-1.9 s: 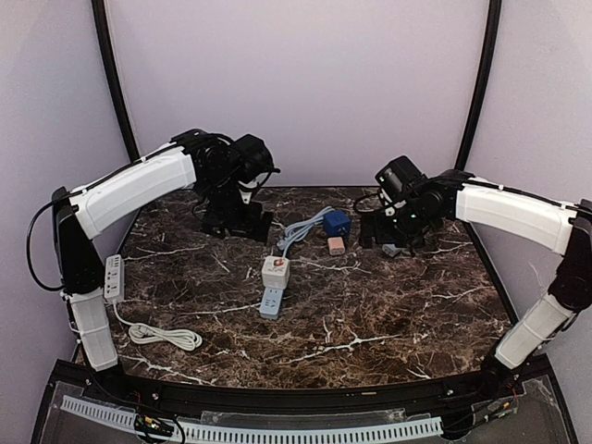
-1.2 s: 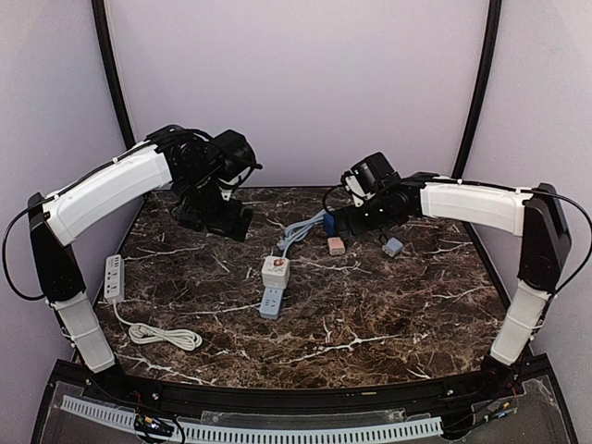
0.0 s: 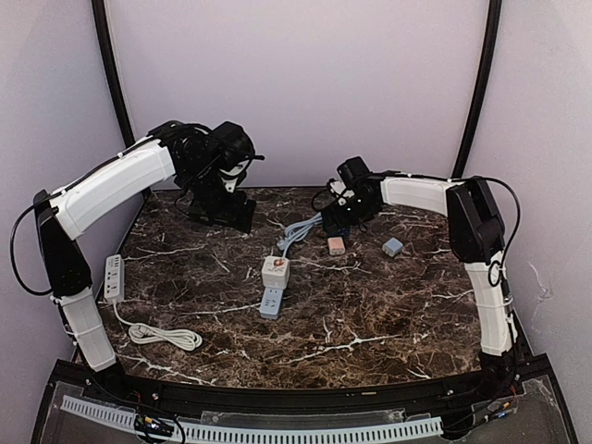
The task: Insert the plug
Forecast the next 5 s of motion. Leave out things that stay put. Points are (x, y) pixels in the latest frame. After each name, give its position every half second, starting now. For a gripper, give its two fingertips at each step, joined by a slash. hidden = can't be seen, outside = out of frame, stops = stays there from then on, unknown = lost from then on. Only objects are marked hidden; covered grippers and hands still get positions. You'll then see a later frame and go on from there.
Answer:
blue cube adapter: (337, 223) (337, 223) (337, 222) (337, 221) (346, 186) (351, 182) (337, 201) (319, 219) (314, 232) (309, 239) (308, 241)
robot's left gripper: (213, 224)/(249, 231) (216, 224)/(250, 230) (220, 223)/(253, 228) (220, 218)/(256, 224) (220, 204)/(258, 207) (216, 204)/(249, 197) (231, 207)/(259, 191) (243, 210)/(265, 190) (258, 228)/(279, 204) (284, 241)/(306, 218) (293, 247)/(314, 228)
robot's right gripper: (325, 228)/(352, 220) (330, 232)/(350, 224) (332, 229)/(348, 223) (333, 228)/(349, 221) (342, 195)/(359, 188) (348, 187)/(365, 182) (335, 210)/(349, 200) (311, 235)/(325, 219) (312, 251)/(322, 228) (308, 254)/(316, 228) (308, 257)/(314, 231)

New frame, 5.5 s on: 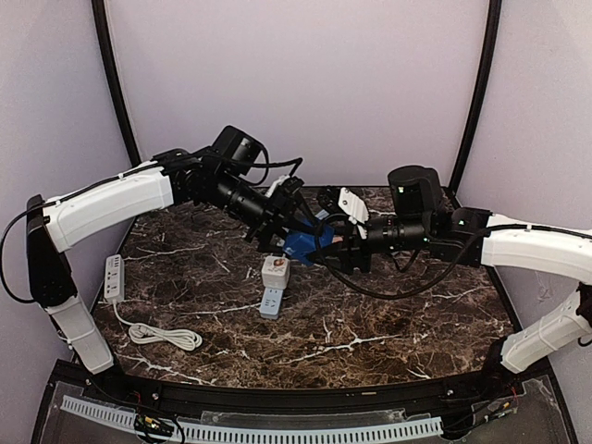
blue cube adapter: (308, 242) (308, 244) (309, 245) (308, 247) (307, 247) (305, 246) (296, 245) (275, 262) (257, 273) (255, 282) (259, 289)
robot's left gripper: (301, 251)/(321, 233) (304, 250)/(321, 234) (305, 253)/(323, 236) (304, 253)/(322, 237) (304, 253)/(319, 240) (303, 254)/(319, 240) (293, 251)/(309, 237) (270, 264)/(290, 255) (250, 274)/(272, 271) (248, 282)/(269, 281) (251, 291)/(272, 291)
robot's right gripper: (308, 257)/(314, 231) (308, 259)/(314, 233) (309, 260)/(315, 234) (307, 261)/(313, 235) (305, 261)/(312, 236) (313, 267)/(325, 228) (345, 287)/(357, 247) (343, 283)/(364, 252) (340, 274)/(365, 248) (330, 262)/(357, 240) (324, 256)/(353, 241)

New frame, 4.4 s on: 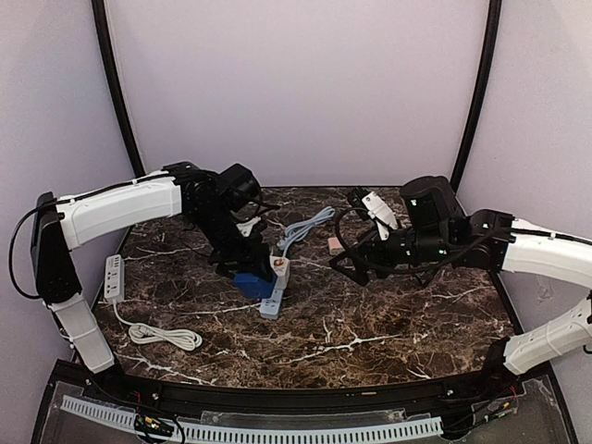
blue cube adapter: (254, 281) (258, 289) (264, 291) stops
robot's left gripper: (248, 282)/(270, 280) (250, 289)/(271, 289) (258, 291)/(278, 293) stops
robot's right gripper: (331, 264)/(358, 242) (324, 255)/(353, 239) (326, 258)/(356, 244) (325, 262)/(355, 249) (324, 266)/(353, 252) stops

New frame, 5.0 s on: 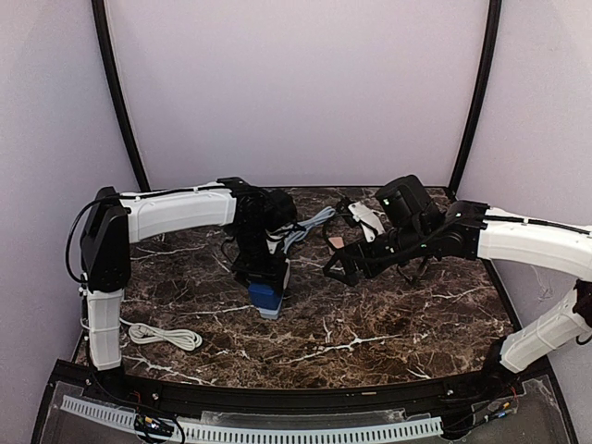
robot's right gripper: (325, 271)/(354, 256) (327, 270)/(355, 254) (327, 270)/(355, 254) (327, 272)/(355, 255) (333, 275)/(360, 257) stops

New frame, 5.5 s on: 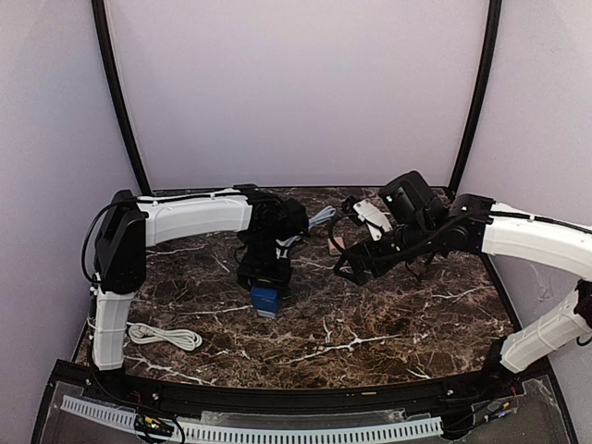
blue cube adapter: (266, 295) (266, 295) (266, 295) (266, 295) (266, 295) (266, 295) (266, 295) (266, 295) (269, 295) (276, 296) (296, 303)
white cube adapter: hidden (275, 271) (275, 271) (275, 271) (275, 271) (275, 271) (275, 271) (275, 271) (277, 271) (282, 271) (297, 277)
white power strip with cord: (114, 278) (114, 278) (114, 278) (114, 278) (114, 278) (114, 278) (114, 278) (115, 277) (123, 274) (138, 271) (146, 270)
robot's left gripper: (253, 291)/(280, 296) (243, 261)/(283, 264) (144, 259)/(184, 258) (98, 278)/(134, 272) (105, 310)/(130, 295) (110, 338)/(132, 321) (119, 339)/(140, 325) (134, 329)/(146, 322) (155, 314)/(159, 312) (198, 306)/(202, 305) (251, 302)/(259, 300)
robot's right gripper: (336, 270)/(365, 252) (337, 269)/(367, 252) (339, 270)/(371, 253) (340, 271)/(371, 254) (339, 278)/(370, 260) (320, 280)/(348, 260) (334, 275)/(363, 253) (346, 271)/(375, 248) (350, 266)/(380, 244) (359, 262)/(390, 239) (361, 261)/(392, 238)

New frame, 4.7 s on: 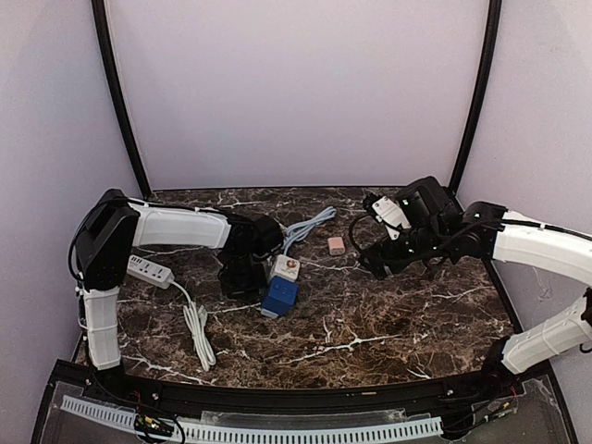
blue cube adapter: (279, 296) (297, 303) (301, 304) (305, 305) (305, 305) (310, 304) (323, 302) (337, 300) stops
white cube adapter: (285, 271) (299, 277) (302, 279) (305, 280) (305, 280) (308, 279) (316, 278) (325, 277) stops
light blue power strip: (275, 290) (281, 287) (284, 287) (286, 287) (287, 287) (290, 287) (300, 288) (311, 288) stops
white power strip with cord: (146, 270) (146, 270) (146, 270) (146, 270) (159, 272) (194, 271) (220, 268) stops
robot's left gripper: (246, 301)/(250, 300) (230, 305)/(254, 301) (184, 319)/(215, 312) (175, 339)/(199, 333) (188, 338)/(194, 335) (269, 311)/(276, 308) (285, 323)/(296, 318) (280, 332)/(316, 317) (266, 296)/(305, 282) (233, 255)/(271, 248) (210, 237)/(245, 238)
robot's right gripper: (361, 260)/(392, 237) (360, 262)/(391, 239) (358, 264)/(388, 241) (358, 266)/(387, 243) (362, 265)/(393, 242) (380, 258)/(414, 237) (386, 257)/(420, 239) (372, 250)/(406, 237) (357, 233)/(392, 224) (341, 237)/(375, 231) (321, 244)/(354, 241)

